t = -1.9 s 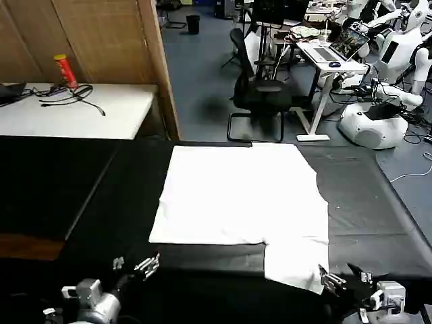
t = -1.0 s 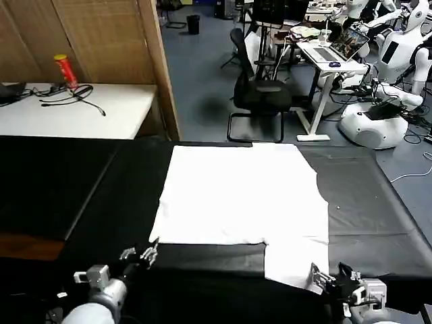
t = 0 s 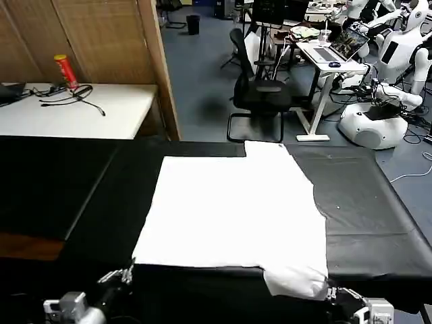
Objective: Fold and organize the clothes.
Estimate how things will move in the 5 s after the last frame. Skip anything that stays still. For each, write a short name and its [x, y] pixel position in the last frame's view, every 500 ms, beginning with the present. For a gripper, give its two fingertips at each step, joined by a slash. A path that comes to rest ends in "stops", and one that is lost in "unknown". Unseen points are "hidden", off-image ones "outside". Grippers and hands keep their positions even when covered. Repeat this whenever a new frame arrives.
white T-shirt: [239, 217] [235, 202] [233, 197] [232, 193] [232, 193] [232, 193] [230, 198] [227, 208] [225, 215] stops
robot's left gripper: [137, 258]/[137, 258] [141, 228]/[141, 228] [147, 205]/[147, 205] [136, 203]/[157, 202] [136, 212]/[158, 212] [144, 222]/[148, 222] [145, 227]/[145, 227] [133, 246]/[136, 246] [112, 256]/[139, 257] [126, 208]/[149, 208] [145, 174]/[164, 173]
robot's right gripper: [324, 260]/[324, 260] [320, 211]/[320, 211] [308, 193]/[308, 193] [290, 191]/[310, 192] [303, 214]/[325, 212] [312, 228]/[321, 228] [317, 233]/[318, 233] [317, 249]/[323, 249] [307, 247]/[334, 244] [305, 180]/[329, 179] [283, 159]/[302, 158]

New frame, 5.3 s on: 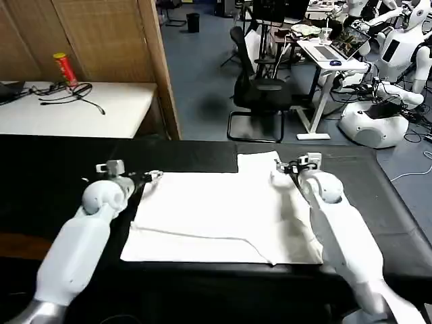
white T-shirt: [225, 215] [225, 215] [225, 215] [222, 213] [221, 217] [221, 222] [221, 224] stops
robot's left gripper: [148, 171]/[167, 169] [154, 173]/[160, 173] [157, 176]/[157, 176] [150, 168]/[150, 168] [141, 181]/[141, 181] [139, 197]/[139, 197] [135, 213]/[136, 213] [121, 220]/[144, 226] [123, 206]/[146, 207] [133, 204]/[152, 201] [145, 205]/[145, 205]
robot's right gripper: [277, 159]/[295, 158] [274, 162]/[288, 161] [279, 162]/[279, 162] [282, 152]/[282, 152] [293, 166]/[293, 166] [300, 193]/[300, 193] [299, 206]/[299, 206] [290, 207]/[311, 200] [289, 184]/[311, 181] [288, 183]/[300, 183] [292, 186]/[292, 186]

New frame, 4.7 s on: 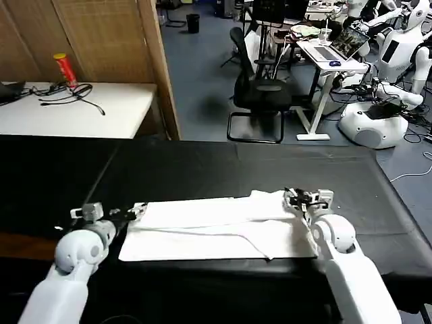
white T-shirt: [221, 227] [219, 227] [217, 224] [217, 224] [217, 224] [217, 224] [183, 221] [176, 220] [191, 221] [196, 221] [198, 222]
robot's left gripper: [140, 204]/[145, 204] [146, 203]/[146, 203] [132, 193]/[153, 193] [120, 194]/[143, 194] [134, 214]/[140, 214] [143, 221]/[143, 221] [117, 208]/[117, 208] [105, 196]/[105, 196] [181, 206]/[181, 206] [214, 203]/[214, 203] [210, 205]/[231, 206]
robot's right gripper: [290, 185]/[292, 185] [296, 185]/[296, 185] [285, 186]/[306, 187] [288, 182]/[310, 182] [282, 181]/[304, 179] [280, 177]/[302, 175] [290, 176]/[314, 175] [298, 180]/[322, 180] [303, 189]/[328, 190] [299, 193]/[323, 194] [291, 195]/[315, 194]

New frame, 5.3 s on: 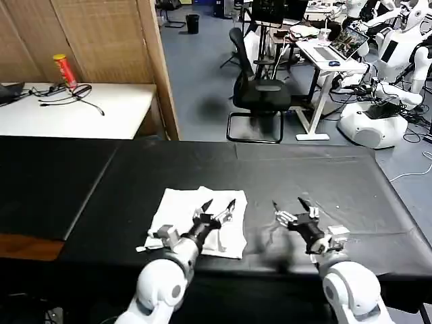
white T-shirt: [198, 222] [200, 222] [208, 221] [217, 220] [217, 220] [201, 219] [152, 209] [111, 199] [129, 206] [144, 213] [159, 219]
robot's left gripper: [218, 201]/[238, 201] [175, 193]/[198, 195] [165, 199]/[187, 201] [161, 205]/[182, 204] [173, 214]/[184, 212] [181, 214]/[181, 214] [136, 195]/[136, 195] [88, 160]/[88, 160] [160, 198]/[184, 205] [179, 198]/[203, 207] [169, 196]/[192, 204]
robot's right gripper: [275, 197]/[298, 194] [226, 209]/[247, 199] [236, 212]/[256, 202] [262, 203]/[286, 198] [267, 197]/[290, 193] [265, 194]/[290, 190] [275, 194]/[299, 191] [271, 196]/[295, 193] [258, 204]/[281, 201] [214, 217]/[235, 215] [202, 222]/[203, 222]

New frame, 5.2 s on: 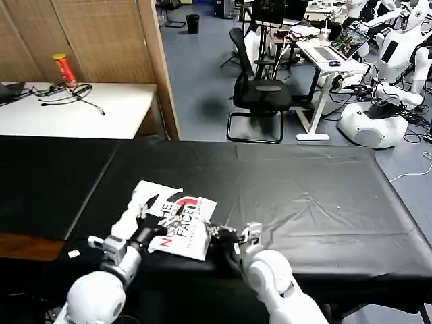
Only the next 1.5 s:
white T-shirt: [165, 222] [211, 219] stops
robot's left gripper: [165, 195]/[189, 203] [157, 200]/[180, 207] [142, 203]/[166, 207] [135, 212]/[160, 215]
robot's right gripper: [204, 221]/[204, 221] [238, 214]/[244, 213] [258, 216]/[279, 209] [271, 215]/[296, 207]

